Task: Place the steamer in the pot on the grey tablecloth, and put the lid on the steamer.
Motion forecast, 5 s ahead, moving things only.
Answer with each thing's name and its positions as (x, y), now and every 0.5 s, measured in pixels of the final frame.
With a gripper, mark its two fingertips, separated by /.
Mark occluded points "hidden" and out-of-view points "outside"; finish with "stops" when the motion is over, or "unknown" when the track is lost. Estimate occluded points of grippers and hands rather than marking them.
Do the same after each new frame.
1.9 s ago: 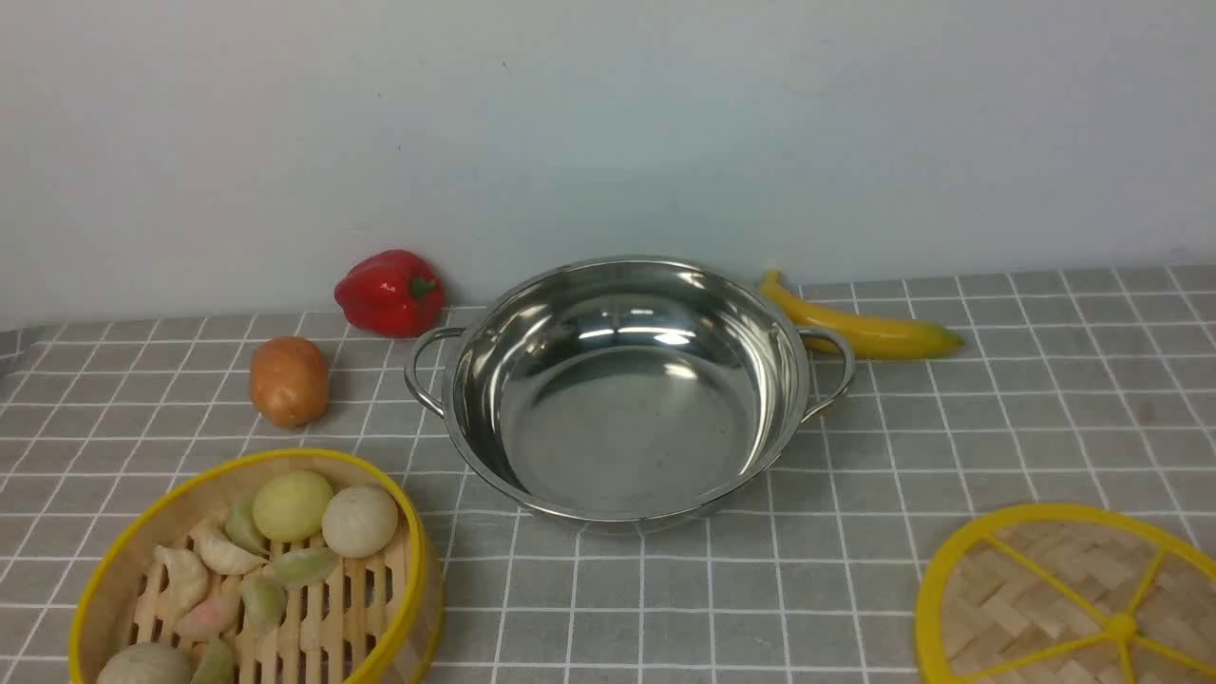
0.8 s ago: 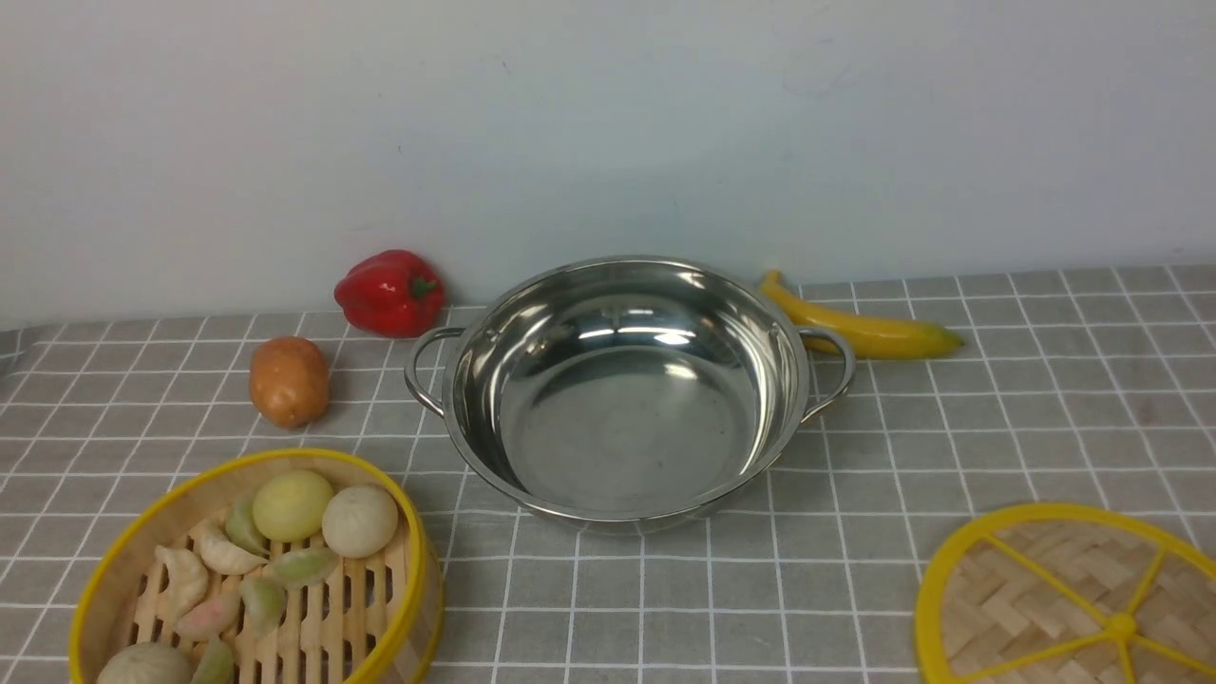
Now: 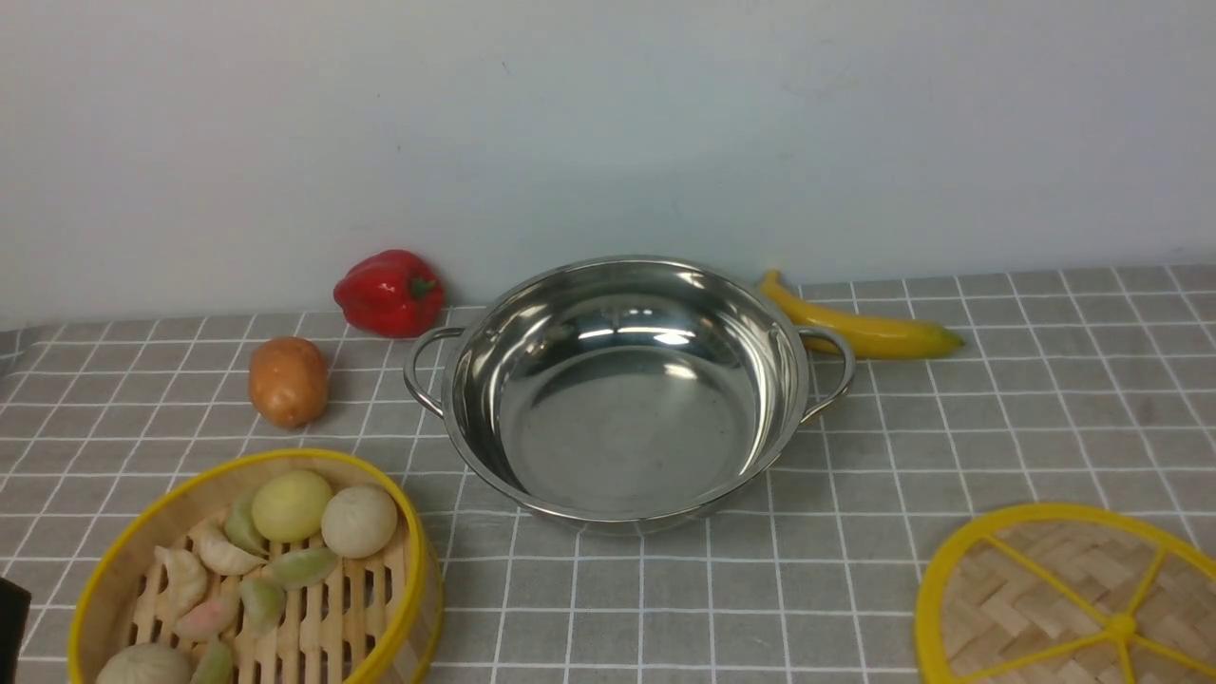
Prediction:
yellow-rimmed bamboo steamer with dumplings: (256, 597) (256, 597) (256, 597) (256, 597) (247, 590) (260, 425) (413, 337) (554, 345) (617, 346) (622, 385) (623, 395)
robot's left gripper: outside (114, 659)/outside (249, 672)/outside (328, 664)/outside outside (281, 492)/(289, 502) (446, 362)/(450, 374) (587, 404)/(588, 416) (622, 433)/(623, 444) (632, 464)/(634, 477) (618, 386)/(627, 462)

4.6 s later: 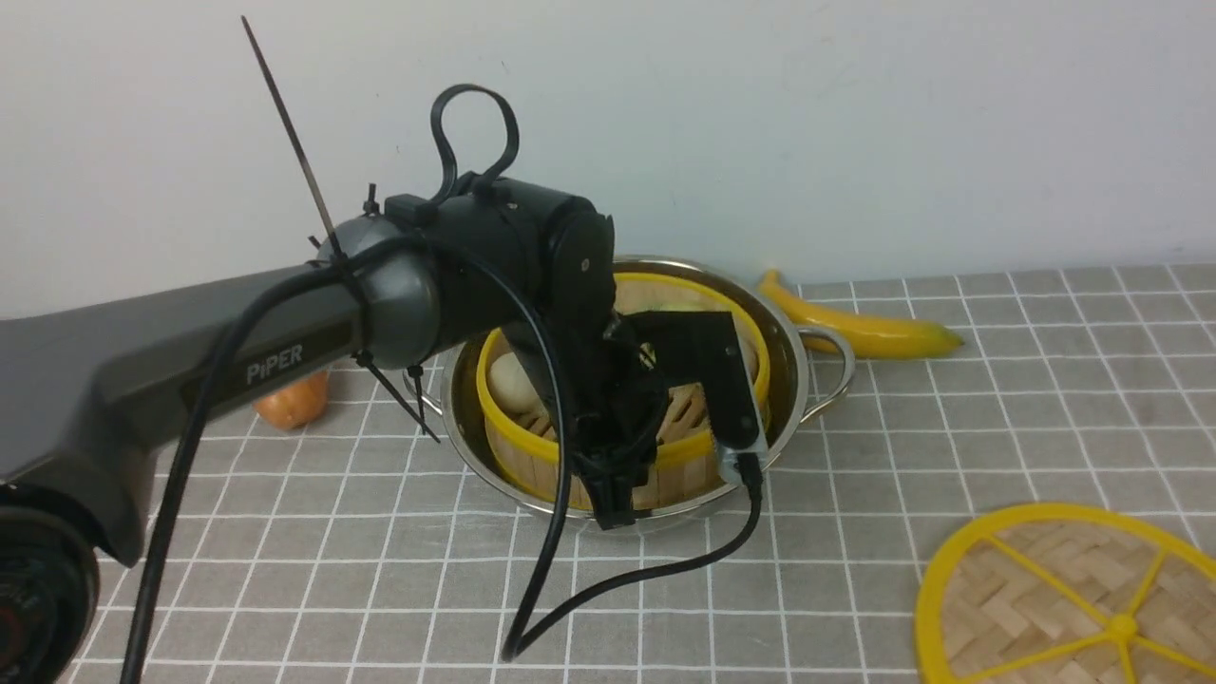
robot's left gripper: (635, 460)/(638, 481) (598, 352)/(611, 431) (454, 124)/(515, 156) (308, 127)/(345, 141) outside outside outside stops
robot's right gripper: outside outside outside outside outside outside outside outside outside outside (1142, 557)/(1181, 545)

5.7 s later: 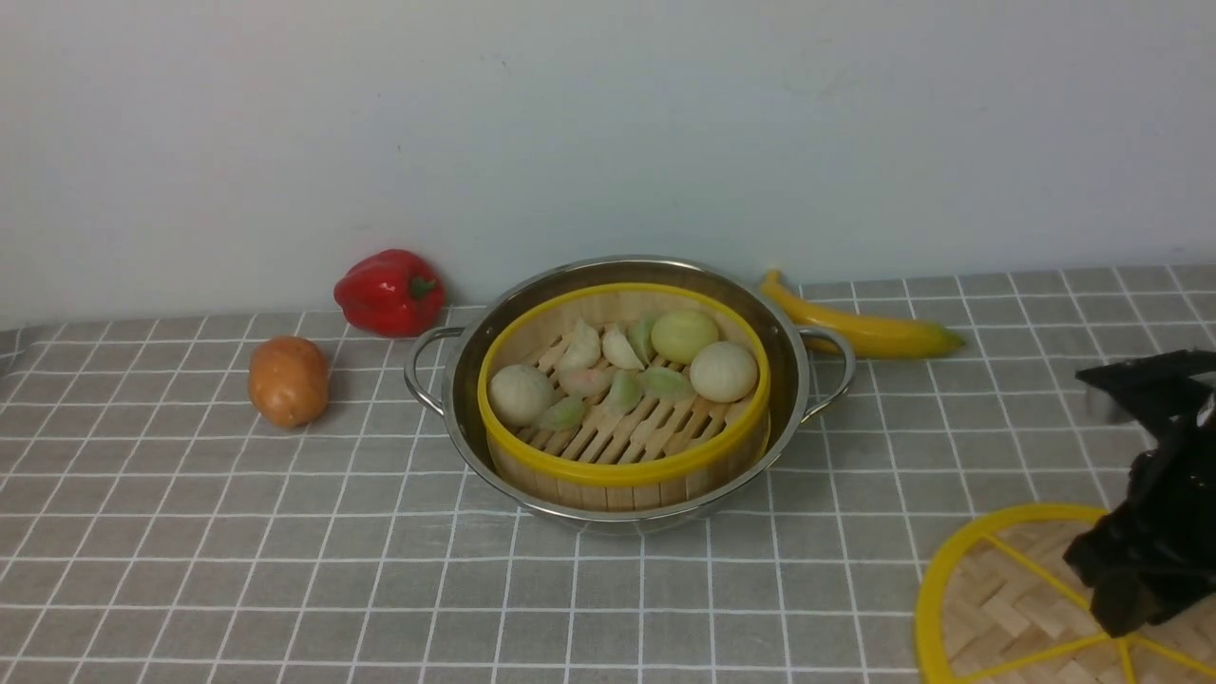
yellow-rimmed woven bamboo lid: (1108, 640) (1107, 636) (1072, 549) (903, 422) (700, 320) (664, 295) (652, 304) (648, 306) (646, 319) (645, 331) (639, 335)
robot's right gripper: (1115, 630)/(1153, 622) (1112, 643)/(1141, 638) (1139, 524)/(1164, 518) (892, 300)/(909, 283) (707, 302)/(719, 285) (683, 280)/(694, 262) (672, 278)/(683, 260) (668, 281)/(679, 263) (660, 321)/(669, 303) (655, 311)/(663, 292) (642, 310)/(647, 289)

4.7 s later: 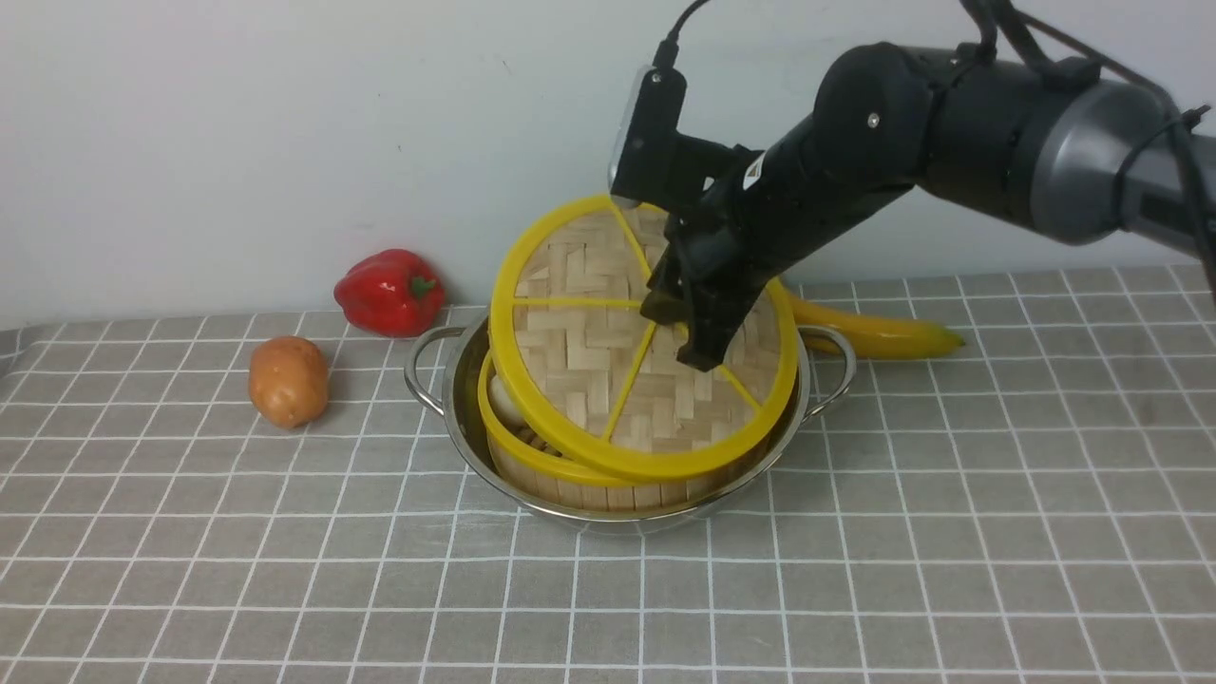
yellow-rimmed woven bamboo lid: (644, 336) (636, 334) (627, 331) (627, 333) (631, 336) (627, 331) (619, 323) (629, 320) (632, 321) (630, 328) (629, 337)
robot's right gripper: (655, 312)/(661, 292) (635, 298)/(640, 277) (629, 303)/(634, 282) (631, 313)/(636, 293) (629, 304)/(634, 283) (625, 297)/(629, 277) (622, 294)/(627, 273) (635, 283)/(641, 262) (632, 304)/(637, 283) (630, 293)/(635, 272) (626, 311)/(631, 291)

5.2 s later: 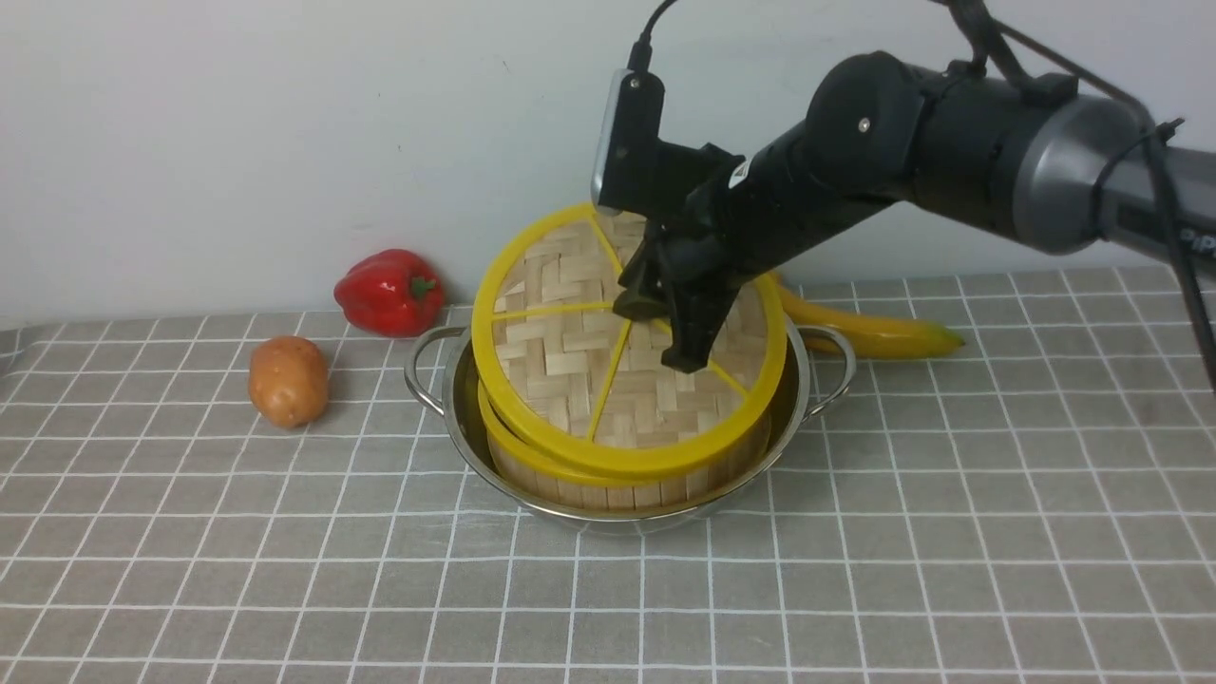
yellow-rimmed woven bamboo lid: (629, 340) (626, 335) (625, 332) (629, 348) (635, 372) (633, 372) (630, 371) stops
robot's right gripper: (626, 308)/(630, 287) (625, 304)/(629, 283) (624, 301)/(627, 280) (622, 302)/(627, 273) (624, 303)/(633, 269) (632, 337)/(640, 310) (629, 332)/(637, 305) (611, 340)/(618, 311) (603, 337)/(610, 308) (604, 330)/(612, 301) (615, 261)/(624, 232)

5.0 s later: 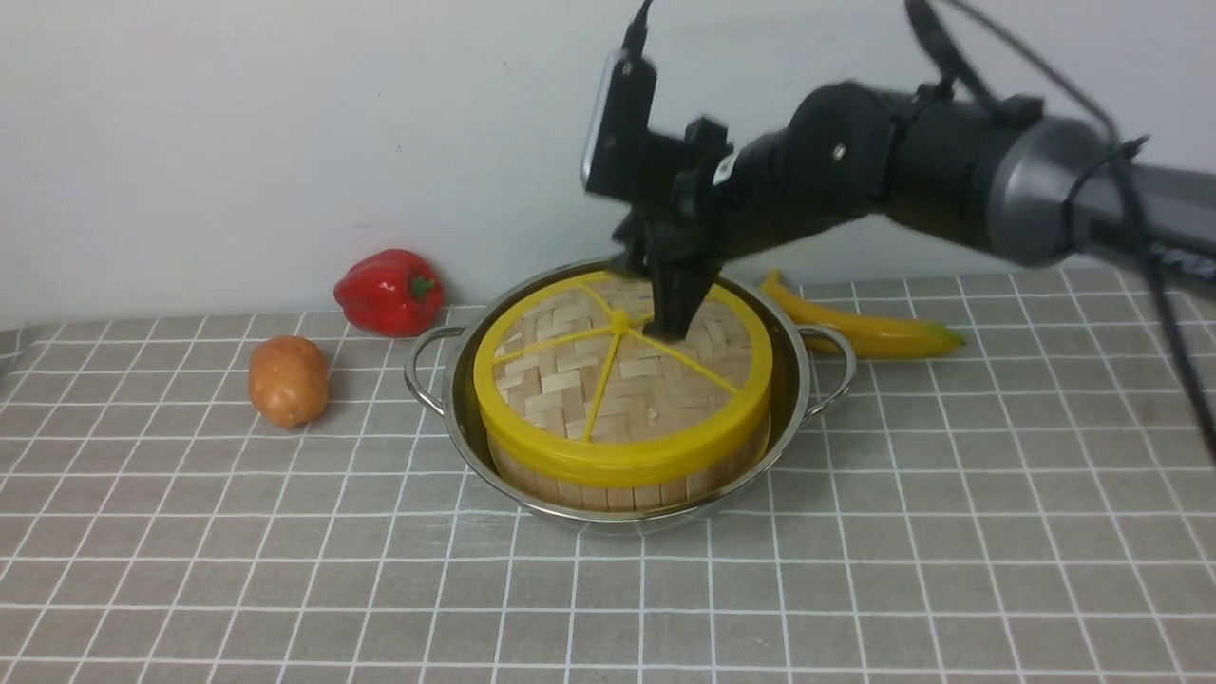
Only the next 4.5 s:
robot's right gripper: (615, 261)/(624, 232) (769, 39)/(769, 39) outside (1077, 264)/(1083, 261) outside outside outside outside stops

